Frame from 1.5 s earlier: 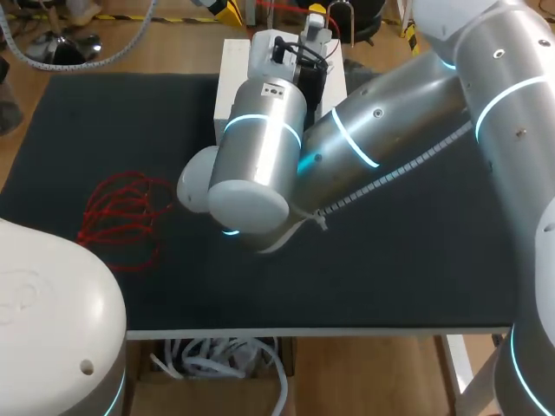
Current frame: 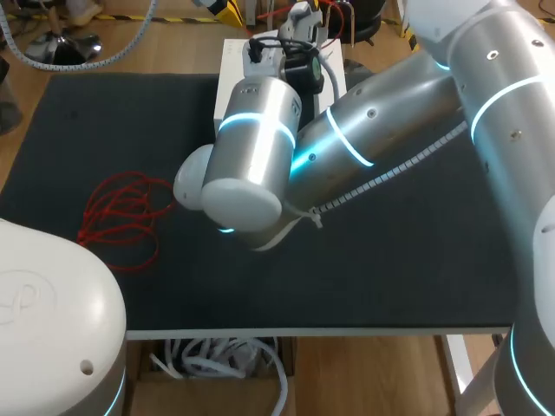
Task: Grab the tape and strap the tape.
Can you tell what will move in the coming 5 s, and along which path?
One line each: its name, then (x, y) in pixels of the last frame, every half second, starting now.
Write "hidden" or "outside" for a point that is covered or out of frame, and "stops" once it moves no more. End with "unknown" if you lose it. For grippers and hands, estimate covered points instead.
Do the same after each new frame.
red cable loop: (291, 26) (292, 22) (293, 19) (292, 19) (288, 19) (286, 20) (284, 21) (282, 21) (281, 22) (280, 24) (278, 26)
robot's right gripper: (313, 0) outside outside outside outside outside outside outside outside outside (271, 4)

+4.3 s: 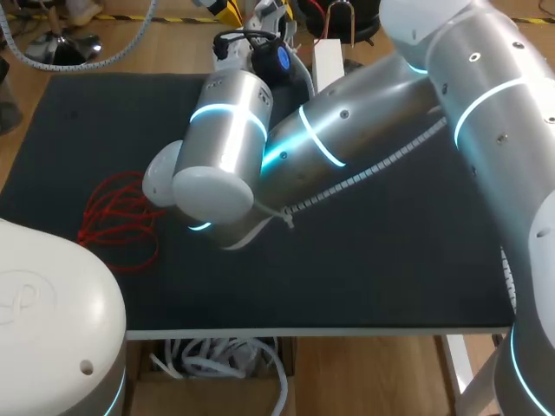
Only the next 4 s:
red cable loop: (280, 23) (279, 25) (277, 28) (276, 29) (274, 30) (273, 30) (238, 74) (204, 118) (176, 153)
robot's left gripper: (236, 17) (236, 17) (235, 17) (235, 17) (236, 17) (236, 17) (236, 17) (199, 55) (143, 127)
robot's right gripper: outside (274, 2) (268, 5) (265, 6) (271, 1) outside outside outside outside

